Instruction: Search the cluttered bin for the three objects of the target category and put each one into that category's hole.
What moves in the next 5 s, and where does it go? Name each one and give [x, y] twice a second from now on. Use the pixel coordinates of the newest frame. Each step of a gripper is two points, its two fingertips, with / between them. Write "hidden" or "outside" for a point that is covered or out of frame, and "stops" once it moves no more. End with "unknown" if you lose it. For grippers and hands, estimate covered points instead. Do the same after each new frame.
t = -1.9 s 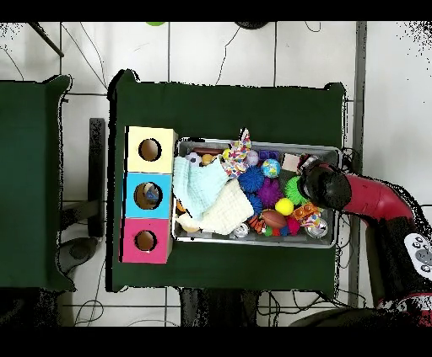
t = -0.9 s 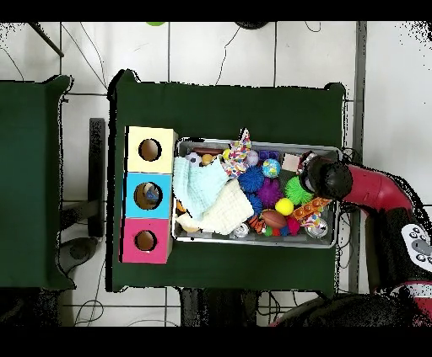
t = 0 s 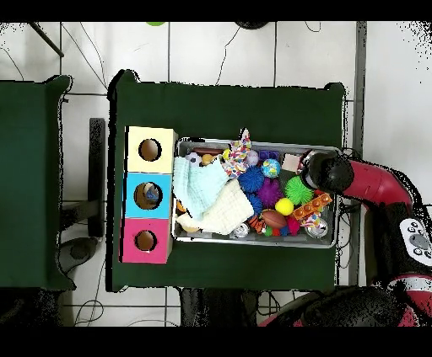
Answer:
gripper: [311, 158]/[320, 166] [317, 163]/[318, 163] [318, 163]/[318, 163] [319, 163]/[319, 163] [322, 164]/[322, 164] [322, 163]/[326, 167] [320, 169]/[330, 177] [320, 178]/[329, 186] [320, 178]/[329, 187] [317, 177]/[324, 186] [311, 173]/[318, 182]

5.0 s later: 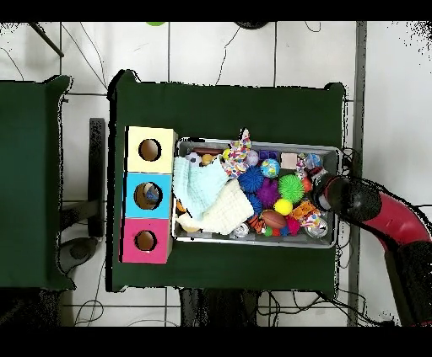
gripper: [311, 173]/[318, 182] [301, 163]/[308, 172] [298, 162]/[305, 171] [298, 158]/[306, 166] [298, 157]/[307, 165] [300, 158]/[310, 165] [306, 154]/[316, 162] [313, 156]/[323, 163] [311, 159]/[321, 166] [311, 159]/[321, 166] [309, 170]/[319, 177]

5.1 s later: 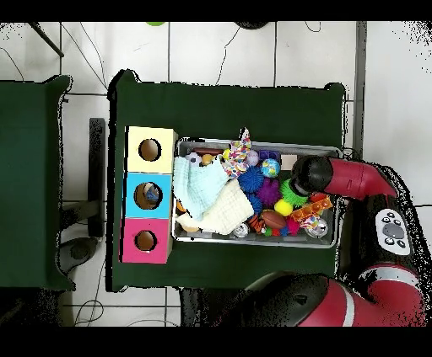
plastic-wrapped blue ball: hidden hidden hidden [312, 164] [311, 164] [311, 164] [311, 164] [311, 164] [311, 164] [309, 164] [303, 162]
gripper: [308, 173]/[318, 180] [314, 179]/[325, 186] [317, 182]/[328, 189] [323, 171]/[332, 179] [319, 170]/[327, 178] [315, 168]/[323, 176] [316, 167]/[323, 176] [317, 167]/[323, 175] [318, 168]/[323, 174] [317, 168]/[321, 174] [312, 167]/[315, 170]

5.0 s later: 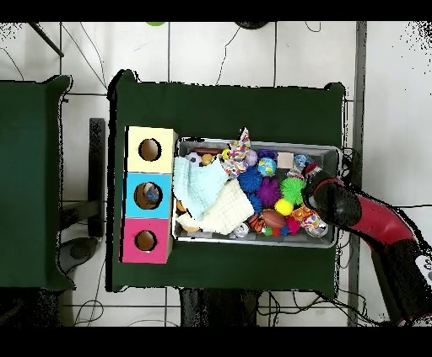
plastic-wrapped blue ball: [303, 162] [306, 162] hidden hidden [313, 162] stops
gripper: [312, 167]/[315, 170] [313, 159]/[313, 159] [306, 139]/[306, 139] [297, 138]/[297, 138] [289, 162]/[291, 163] [290, 167]/[301, 174] [309, 165]/[319, 173] [326, 165]/[335, 174] [311, 171]/[320, 179] [306, 172]/[314, 180] [304, 172]/[313, 180]

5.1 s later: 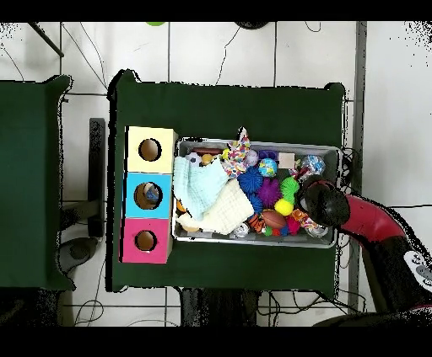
gripper: [304, 171]/[312, 179] [305, 168]/[312, 177] [305, 168]/[311, 177] [305, 168]/[311, 176] [305, 168]/[311, 176] [305, 167]/[311, 175] [304, 167]/[311, 174] [305, 167]/[307, 169] stops

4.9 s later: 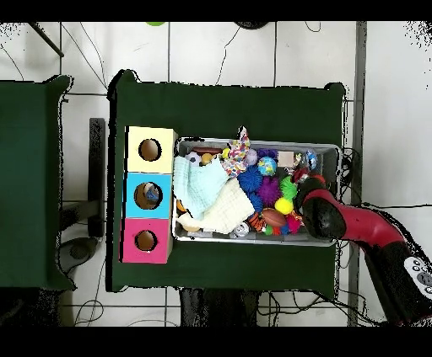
plastic-wrapped blue ball: [309, 160] [314, 158] [315, 143] [308, 121] [292, 111] [263, 124] [245, 154] [242, 176] [253, 182] stops
colorful patterned cloth: [298, 166] [300, 166] [300, 158] [291, 132] [273, 125] [246, 136] [230, 166] [227, 189] [226, 191] [227, 187] [227, 187]
gripper: [303, 167]/[306, 169] [307, 166]/[310, 168] [310, 152]/[313, 154] [305, 131]/[308, 132] [289, 122]/[292, 124] [260, 134]/[264, 136] [238, 175]/[241, 178] [237, 196]/[239, 198] [235, 189]/[245, 198] [234, 171]/[244, 179] [241, 170]/[251, 179]

